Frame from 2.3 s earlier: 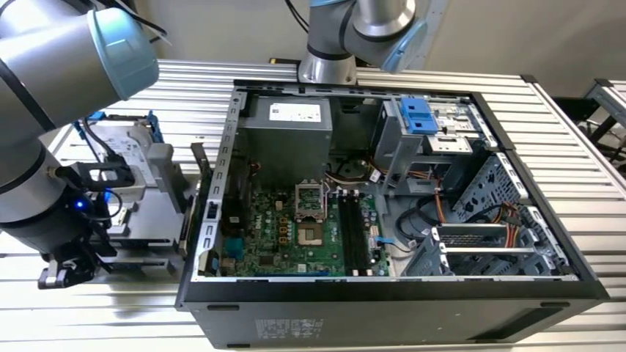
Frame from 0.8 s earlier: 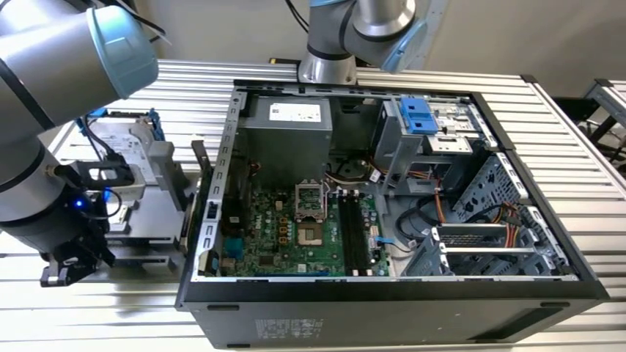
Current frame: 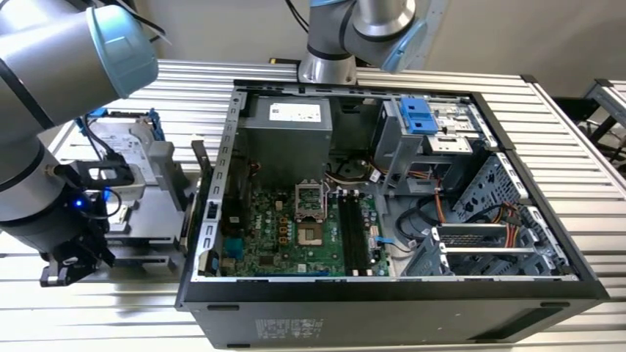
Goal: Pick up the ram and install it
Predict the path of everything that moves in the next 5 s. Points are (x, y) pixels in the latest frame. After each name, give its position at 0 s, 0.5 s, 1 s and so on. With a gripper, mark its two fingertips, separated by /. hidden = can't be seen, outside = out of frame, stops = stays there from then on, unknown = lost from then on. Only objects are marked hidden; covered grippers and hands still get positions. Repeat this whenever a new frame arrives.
RAM stick: (115, 263) (115, 263) (113, 262) (112, 260) (110, 258) (108, 257) (107, 256) (105, 254) (103, 253) stops
gripper: (107, 262)/(107, 262) (106, 262)/(106, 262) (105, 260)/(105, 260) (104, 259)/(104, 259) (102, 257)/(102, 257) (101, 256)/(101, 256) (99, 254)/(99, 254) (98, 253)/(98, 253) (97, 252)/(97, 252) stops

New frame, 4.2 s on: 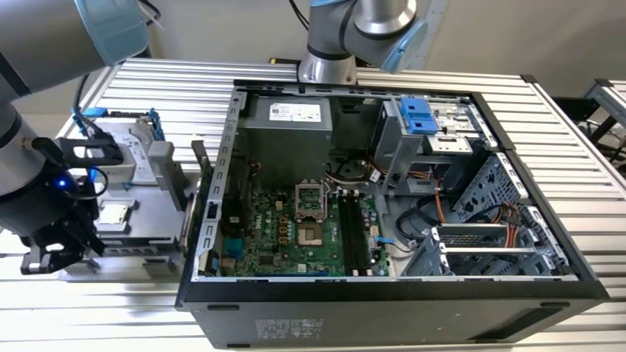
RAM stick: (103, 252) (101, 250) (100, 249) (98, 247) (96, 244) (95, 242) (93, 241) (92, 239) (91, 238) (89, 235) (87, 232)
gripper: (97, 251)/(97, 251) (95, 250)/(95, 250) (94, 248)/(94, 248) (92, 246)/(92, 246) (90, 244)/(90, 244) (88, 242)/(88, 242) (87, 241)/(87, 241) (85, 239)/(85, 239) (83, 237)/(83, 237) (81, 234)/(81, 234) (78, 232)/(78, 232)

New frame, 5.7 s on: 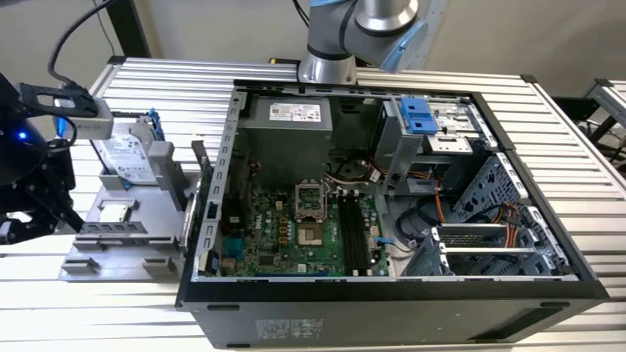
RAM stick: (84, 228) (82, 225) (80, 222) (78, 219) (76, 217) (74, 214) (72, 211) (70, 209) (68, 206) (66, 203) (64, 202)
gripper: (75, 227)/(75, 227) (72, 224)/(72, 224) (69, 222)/(69, 222) (67, 219)/(67, 219) (64, 216)/(64, 216) (61, 213)/(61, 213) (59, 210)/(59, 210) (56, 207)/(56, 207) (54, 205)/(54, 205) (51, 202)/(51, 202) (49, 200)/(49, 200)

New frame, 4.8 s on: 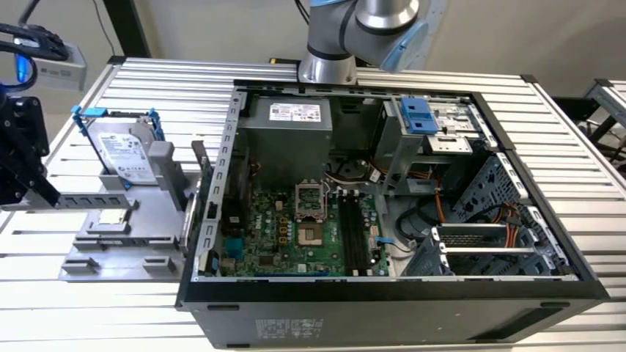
RAM stick: (65, 202) (62, 200) (61, 198) (59, 196) (57, 194) (56, 192) (54, 190) (52, 188) (50, 185) (48, 182) (45, 179)
gripper: (50, 201)/(50, 201) (48, 198)/(48, 198) (45, 196)/(45, 196) (43, 194)/(43, 194) (42, 192)/(42, 192) (40, 190)/(40, 190) (38, 188)/(38, 188) (36, 186)/(36, 186) (34, 184)/(34, 184) (31, 181)/(31, 181) (29, 178)/(29, 178)

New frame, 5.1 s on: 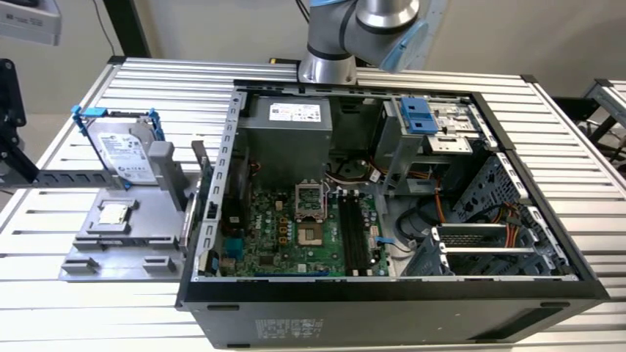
RAM stick: (45, 179) (43, 177) (42, 176) (47, 176) (54, 176) (65, 176) (75, 176) (85, 177) (95, 177) (105, 177) (115, 177)
gripper: (28, 178)/(28, 178) (26, 175)/(26, 175) (25, 174)/(25, 174) (27, 174)/(27, 174) (38, 174)/(38, 174) (51, 174)/(51, 174) (63, 174)/(63, 174) (73, 175)/(73, 175) (83, 175)/(83, 175) (93, 175)/(93, 175) (103, 175)/(103, 175)

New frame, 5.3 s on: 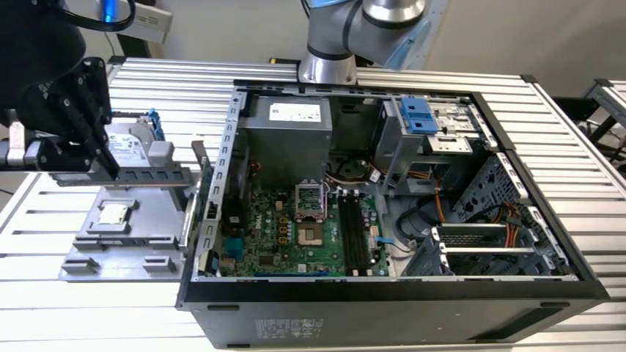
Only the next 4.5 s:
RAM stick: (121, 177) (130, 177) (140, 177) (150, 177) (159, 177) (169, 177) (178, 177) (187, 177) (195, 177) (204, 178)
gripper: (109, 175)/(109, 175) (118, 175)/(118, 175) (129, 175)/(129, 175) (138, 175)/(138, 175) (148, 175)/(148, 175) (158, 175)/(158, 175) (168, 176)/(168, 176) (177, 176)/(177, 176) (185, 176)/(185, 176) (193, 176)/(193, 176)

